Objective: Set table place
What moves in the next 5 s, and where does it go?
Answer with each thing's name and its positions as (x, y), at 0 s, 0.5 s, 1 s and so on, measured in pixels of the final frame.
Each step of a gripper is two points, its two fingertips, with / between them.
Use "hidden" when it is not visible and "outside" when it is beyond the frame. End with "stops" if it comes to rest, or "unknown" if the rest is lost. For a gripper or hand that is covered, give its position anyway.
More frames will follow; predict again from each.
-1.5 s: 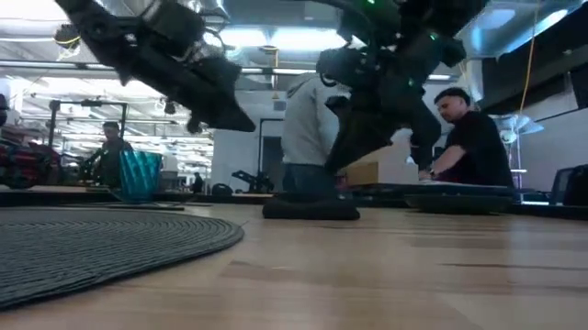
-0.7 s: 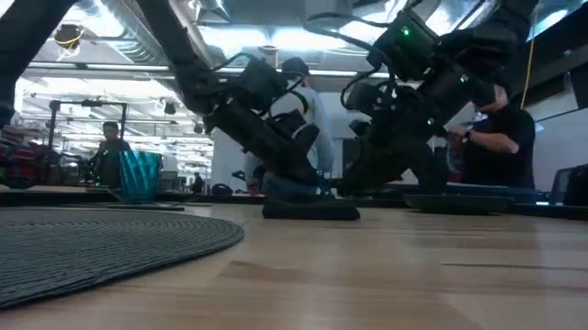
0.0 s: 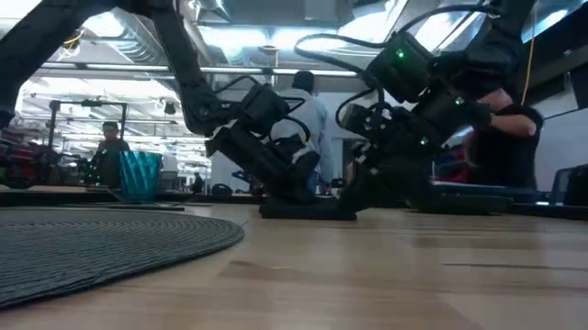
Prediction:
silver table knife: (136, 207) (136, 207) (136, 207) (136, 207) (136, 207) (136, 207) (136, 207) (136, 207) (136, 207) (153, 203) (156, 175)
left gripper: (305, 204)/(316, 200) (302, 204)/(313, 200) (299, 204)/(309, 201) (277, 201)/(286, 198) (226, 193)/(233, 190) (175, 185)/(180, 182) (154, 190)/(158, 188) (153, 205)/(157, 204) (155, 209)/(160, 207) (156, 204)/(162, 203) (159, 173)/(166, 171)
right gripper: (343, 211)/(337, 206) (337, 207)/(332, 203) (331, 204)/(326, 199) (326, 197)/(322, 193) (324, 187)/(320, 182) (322, 177)/(318, 170) (320, 172)/(316, 165) (319, 171)/(315, 164) stops

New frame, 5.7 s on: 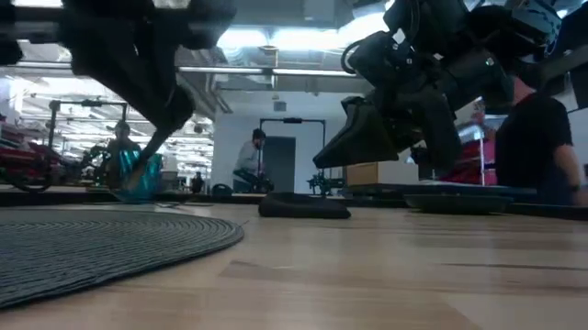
silver table knife: (160, 137) (130, 153) (85, 172) (51, 216) (53, 218) (49, 228) (48, 234) (49, 239) (51, 247) (68, 244) (90, 243)
round woven placemat: (87, 246) (87, 246) (87, 246) (87, 246) (87, 246) (87, 246) (87, 246) (87, 246) (87, 246) (91, 244) (101, 244)
left gripper: (164, 129)/(171, 126) (131, 164)/(149, 161) (57, 177)/(75, 172) (2, 228)/(12, 222) (9, 231)/(34, 225) (11, 230)/(58, 226) (4, 228)/(59, 218) (20, 216)/(59, 205) (53, 197)/(70, 193) (65, 212)/(77, 209) (89, 221)/(99, 219)

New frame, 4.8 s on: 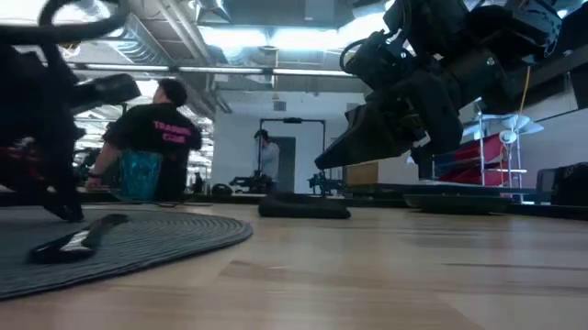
silver table knife: (78, 242) (108, 246) (119, 255) (110, 266) (110, 268) (114, 267) (125, 266) (138, 264) (152, 263) (154, 261) (219, 258)
round woven placemat: (94, 243) (112, 247) (129, 258) (146, 264) (150, 265) (150, 265) (154, 265) (159, 266) (164, 267) stops
left gripper: (72, 221)/(81, 218) (116, 222)/(126, 219) (142, 225)/(152, 221) (156, 168)/(165, 162) (74, 152)/(83, 144) (41, 202)/(54, 193) (45, 220)/(59, 211) (54, 227)/(67, 217) (62, 233)/(75, 224) (57, 234)/(70, 225) (53, 235)/(67, 225)
right gripper: (319, 169)/(315, 162) (319, 169)/(315, 162) (298, 130)/(294, 124) (298, 140)/(293, 133) (243, 160)/(236, 150) (212, 185)/(204, 175) (212, 202)/(204, 192) (218, 216)/(210, 207) (224, 231)/(216, 222) (236, 232)/(227, 223) (261, 231)/(252, 221)

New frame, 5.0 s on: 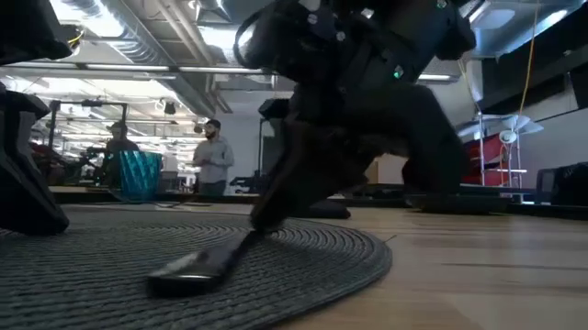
silver table knife: (219, 258) (229, 258) (243, 257) (273, 255) (302, 254) (282, 253) (296, 254) (313, 255) stops
round woven placemat: (164, 267) (167, 267) (170, 268) (179, 271) (191, 272) (180, 269) (189, 270) (200, 272) stops
left gripper: (53, 235)/(67, 225) (56, 235)/(69, 225) (54, 235)/(67, 226) (46, 222)/(62, 210) (27, 215)/(46, 201) (44, 227)/(57, 218) (54, 212)/(67, 202) (81, 140)/(92, 131) (121, 85)/(127, 77) (160, 79)/(165, 73) (187, 83)/(191, 78)
right gripper: (261, 231)/(252, 221) (317, 240)/(305, 231) (348, 243)/(335, 235) (349, 225)/(337, 217) (352, 199)/(341, 191) (346, 195)/(336, 187) (325, 188)/(316, 180) (281, 162)/(274, 156) (235, 119)/(230, 113) (241, 84)/(237, 78) (251, 74)/(248, 68)

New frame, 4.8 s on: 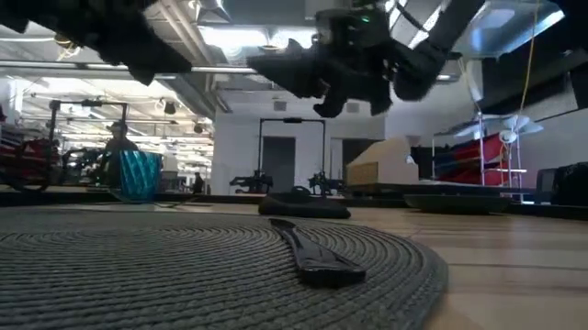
left gripper: (187, 72)/(191, 67) (187, 99)/(191, 94) (184, 126)/(188, 122) (168, 153)/(172, 149) (160, 176)/(164, 172) (149, 193)/(154, 191) (151, 201)/(156, 199) (155, 204)/(159, 202) (158, 204)/(163, 202) (161, 201)/(166, 199) (164, 198)/(169, 196)
right gripper: (251, 66)/(247, 60) (252, 85)/(248, 80) (252, 106)/(248, 101) (247, 132)/(243, 127) (248, 130)/(244, 126) (254, 132)/(249, 127) (254, 133)/(250, 128) (256, 133)/(251, 129) stops

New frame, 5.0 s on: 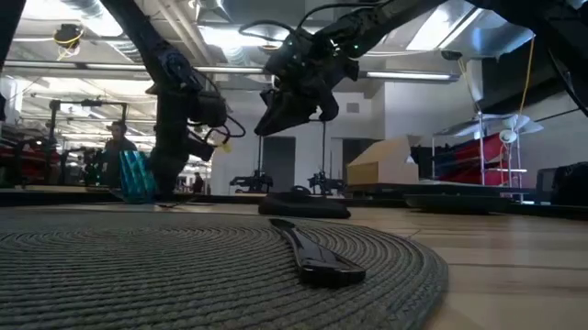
silver fork: (180, 204) (175, 204) (173, 204) (169, 198) (188, 182) (207, 167) (251, 157) (333, 154) (363, 148) (372, 148) (382, 190)
left gripper: (164, 198)/(169, 196) (154, 198)/(161, 196) (158, 206)/(164, 204) (159, 201)/(164, 199) (177, 188)/(182, 186) (194, 176)/(201, 174) (237, 169)/(244, 165) (317, 169)/(325, 164) (344, 168)/(353, 163) (345, 178)/(358, 170) (354, 219)/(368, 211)
right gripper: (259, 136)/(254, 132) (260, 137)/(255, 132) (261, 137)/(256, 133) (261, 136)/(256, 132) (290, 115)/(282, 107) (319, 95)/(308, 81) (336, 74)/(324, 59) (336, 52)/(325, 42) stops

